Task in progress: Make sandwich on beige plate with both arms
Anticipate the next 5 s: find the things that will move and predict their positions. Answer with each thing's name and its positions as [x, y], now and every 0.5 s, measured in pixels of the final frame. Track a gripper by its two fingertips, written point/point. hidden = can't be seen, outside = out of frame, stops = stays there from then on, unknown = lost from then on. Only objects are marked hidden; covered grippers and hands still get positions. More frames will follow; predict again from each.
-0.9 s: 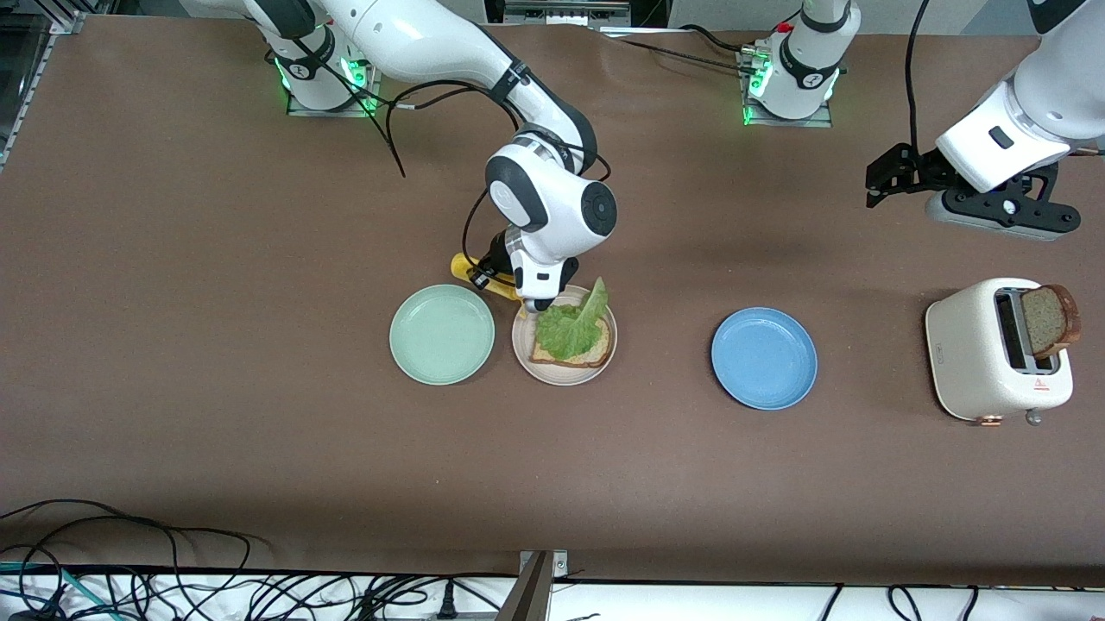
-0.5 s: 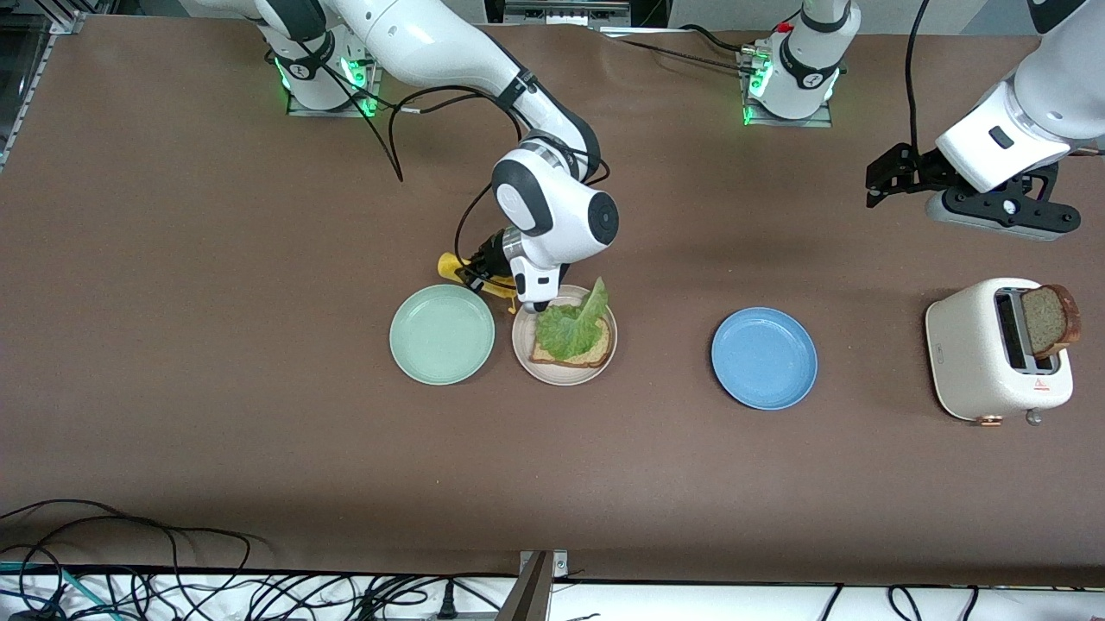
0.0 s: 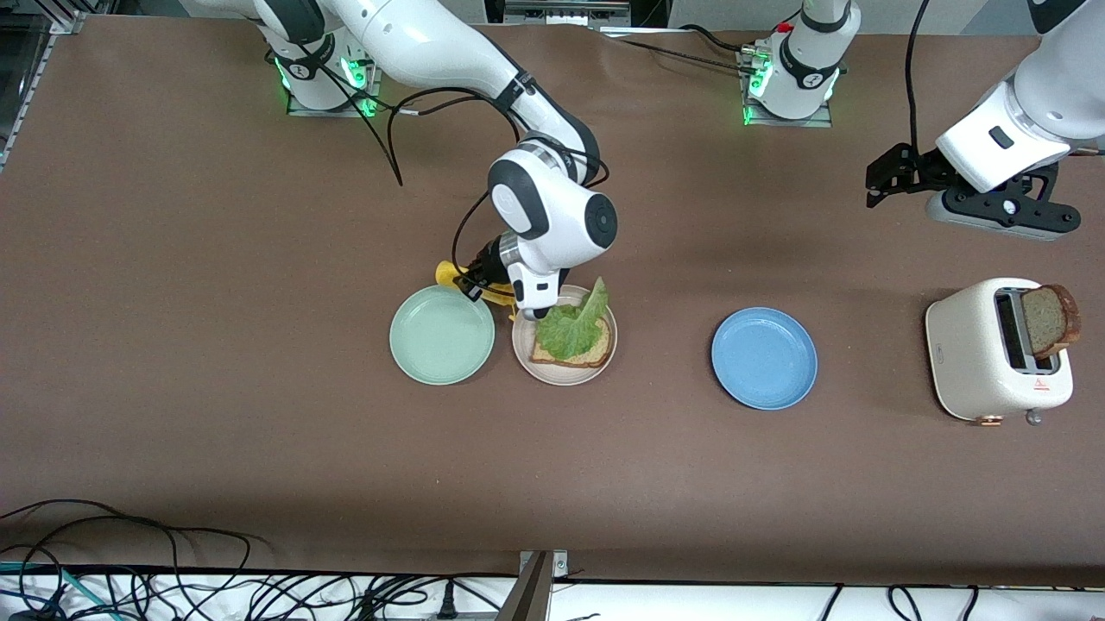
yellow mustard bottle: [466, 283] [413, 290] [383, 310] [340, 315] [332, 318] [340, 322] [349, 325] stops
robot's left gripper: [871, 200]/[940, 214] [872, 200]/[940, 214] [874, 201]/[942, 214] [878, 204]/[947, 216] [896, 222]/[966, 231] [938, 249]/[1005, 252] [1006, 293]/[1071, 296] [1044, 323]/outside [1030, 331]/[1085, 335] [1038, 326]/[1057, 328] [1054, 323]/[1062, 324]
robot's right gripper: [456, 282]/[461, 276] [418, 299]/[425, 293] [367, 302]/[373, 294] [323, 317]/[328, 308] [332, 328]/[335, 319] [350, 337]/[353, 328] [357, 338]/[359, 330] [345, 353]/[360, 316] [301, 341]/[330, 298] [258, 311]/[300, 283] [225, 255]/[278, 247]

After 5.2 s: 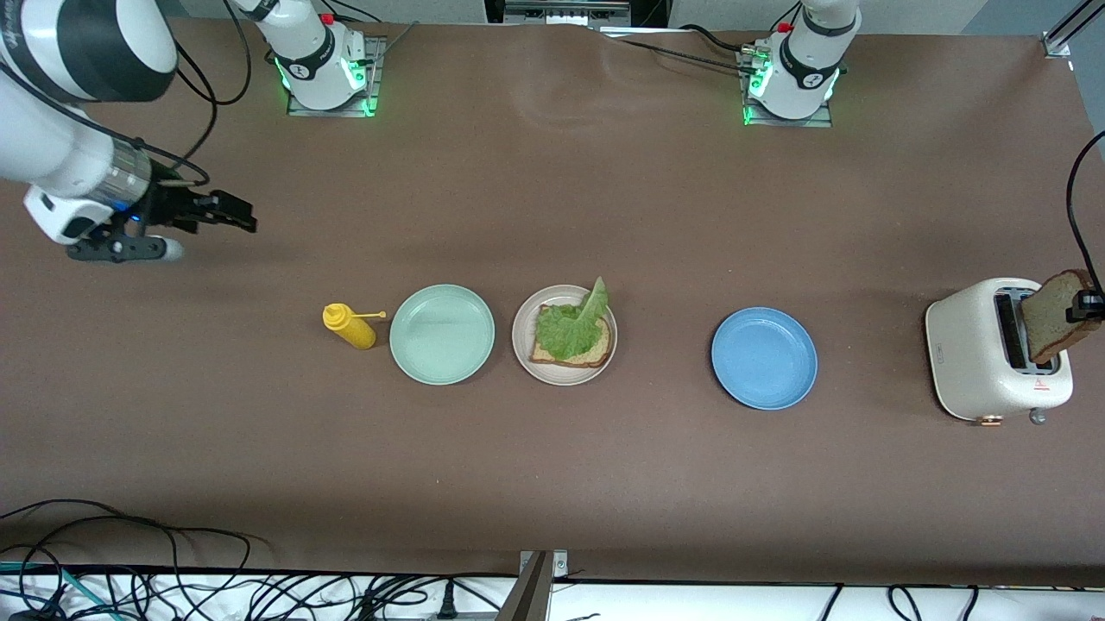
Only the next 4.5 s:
toasted bread slice: [1057, 316] [914, 302] [771, 289] [627, 313] [578, 327] [564, 328] stops
robot's left gripper: [1069, 314]/[1076, 314] [966, 290]/[972, 291] [786, 281]/[790, 283] [638, 319]/[642, 320] [581, 333]/[584, 334] [574, 334]/[577, 335] [589, 341]/[606, 348] [649, 356]/[678, 374] [739, 338]/[786, 356] [839, 293]/[905, 303]
robot's right gripper: [194, 228]/[248, 227] [131, 185]/[190, 191] [108, 194]/[168, 202] [118, 211]/[178, 219] [124, 211]/[185, 217] [119, 216]/[180, 223] [120, 224]/[182, 230] [143, 231]/[205, 236] stops

